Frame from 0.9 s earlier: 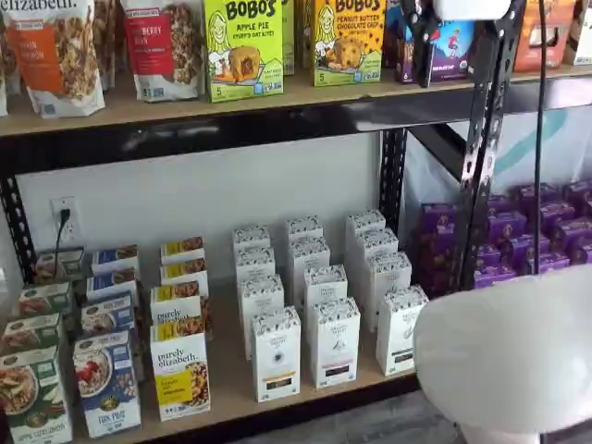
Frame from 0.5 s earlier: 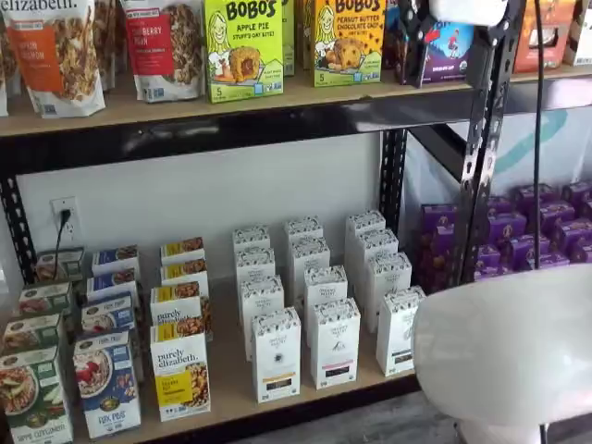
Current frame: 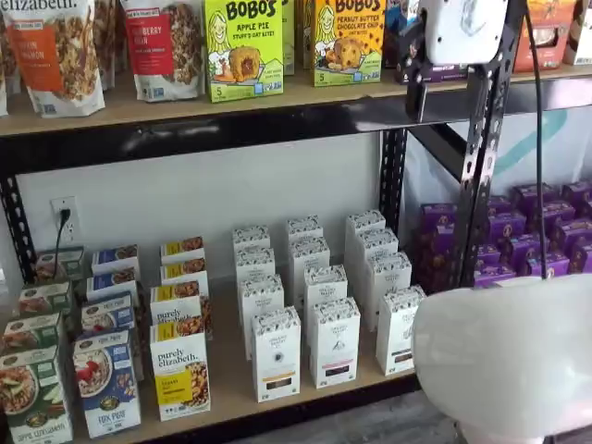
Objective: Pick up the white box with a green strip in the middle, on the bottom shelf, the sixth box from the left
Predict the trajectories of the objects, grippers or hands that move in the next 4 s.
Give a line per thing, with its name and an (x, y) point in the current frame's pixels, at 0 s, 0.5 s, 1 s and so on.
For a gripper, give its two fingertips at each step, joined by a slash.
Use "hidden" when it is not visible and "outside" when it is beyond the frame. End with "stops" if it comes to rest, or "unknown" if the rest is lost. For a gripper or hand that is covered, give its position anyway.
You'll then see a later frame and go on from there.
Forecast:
robot gripper: (415, 121)/(473, 117) (412, 182)/(464, 179) (401, 236)/(455, 231) (394, 278)/(448, 272) (391, 303)/(443, 296) (389, 328)/(438, 319) (395, 329)/(440, 320) (401, 325)/(437, 314) (401, 322)/(431, 311)

